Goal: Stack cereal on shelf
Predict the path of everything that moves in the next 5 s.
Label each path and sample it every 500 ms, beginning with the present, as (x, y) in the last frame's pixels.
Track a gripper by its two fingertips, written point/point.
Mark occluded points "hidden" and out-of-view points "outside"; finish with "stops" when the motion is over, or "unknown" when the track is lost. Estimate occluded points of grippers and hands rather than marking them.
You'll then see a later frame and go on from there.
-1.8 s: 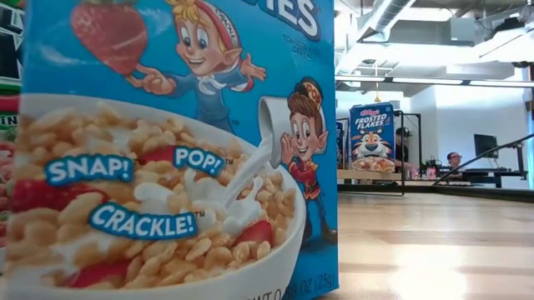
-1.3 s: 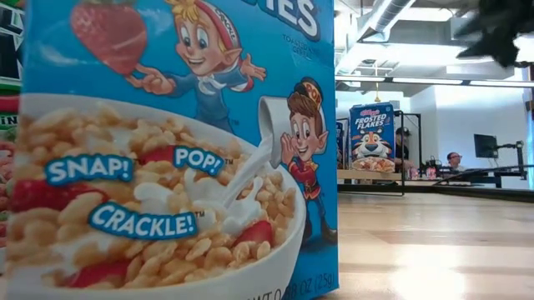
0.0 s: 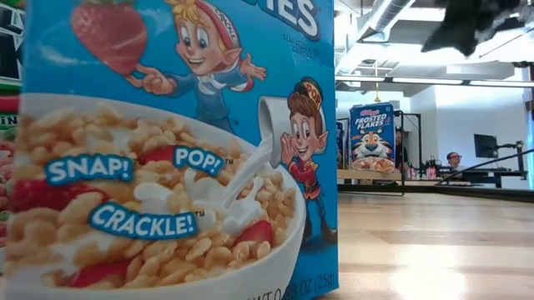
robot's right gripper: (420, 51)/(420, 51) (406, 103)/(406, 104) (391, 123)/(391, 123) (391, 129)/(391, 129) (391, 110)/(391, 110) outside outside (359, 84)/(359, 84) (361, 93)/(362, 93) (363, 120)/(363, 120) (356, 139)/(356, 139)

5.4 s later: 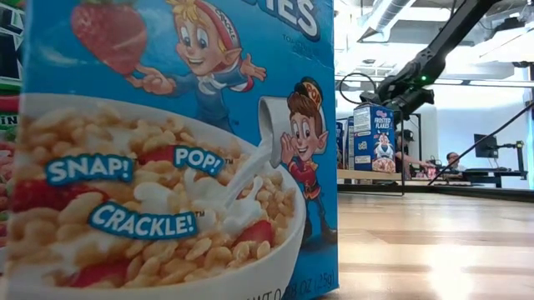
robot's right gripper: (353, 142)/(353, 142) (359, 145)/(359, 145) (364, 146)/(364, 146) (359, 143)/(359, 143) (359, 140)/(359, 140) (364, 143)/(364, 143) (360, 80)/(360, 80) (367, 76)/(367, 76) (365, 100)/(365, 100) (361, 116)/(361, 116) (360, 117)/(360, 117)

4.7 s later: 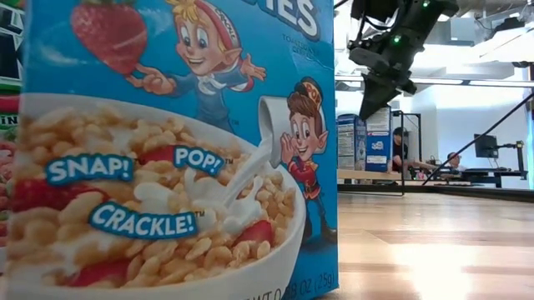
light blue Rice Krispies box: (178, 133) (178, 133) (178, 133) (178, 133) (178, 133) (178, 133) (178, 133) (178, 132) (182, 128) (216, 103) (326, 4)
robot's right gripper: (361, 118)/(362, 118) (361, 118)/(361, 118) (347, 103)/(347, 103) (359, 7)/(358, 10) outside outside outside outside/(228, 27) outside/(259, 47) outside/(274, 27) outside

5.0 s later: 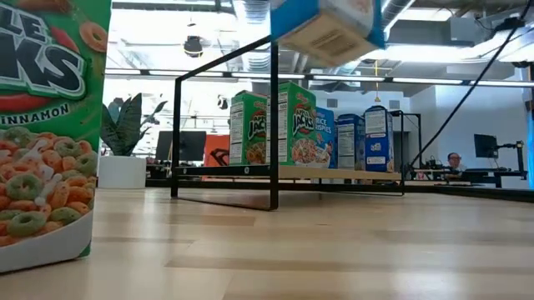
light blue Rice Krispies box: (326, 4) (340, 17) (352, 48) (351, 95) (351, 115) (348, 127) (346, 132) stops
robot's right gripper: outside outside (367, 27)/(356, 37) (367, 91)/(355, 95) (368, 102)/(355, 105) (363, 114)/(350, 117) (365, 118)/(351, 120) (366, 119)/(350, 121) (366, 122)/(351, 123) (368, 125)/(350, 125) (364, 115)/(345, 114)

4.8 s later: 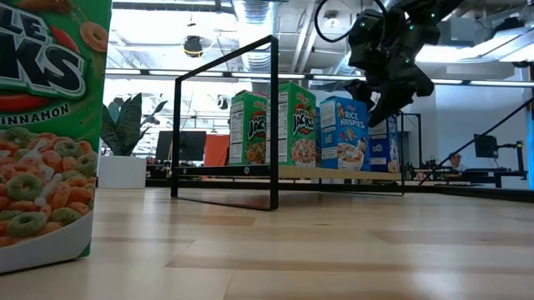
robot's right gripper: (369, 125)/(349, 124) (360, 94)/(344, 94) (349, 38)/(323, 49) outside outside outside outside outside outside outside outside

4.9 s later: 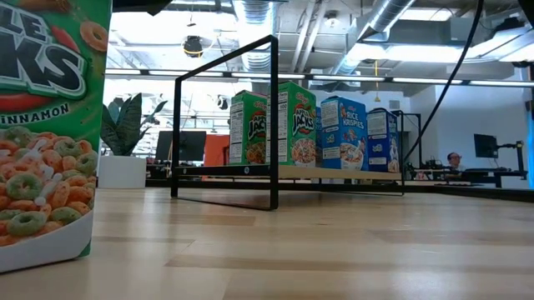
green Apple Jacks box: (33, 123) (34, 123) (34, 123) (34, 123) (78, 85) (200, 16) (310, 18) (320, 58) (330, 99) (323, 109) (317, 119)
robot's right gripper: outside outside outside outside outside outside outside outside/(374, 8) (360, 79)/(345, 83) (342, 72)/(328, 76) (332, 85)/(319, 87)

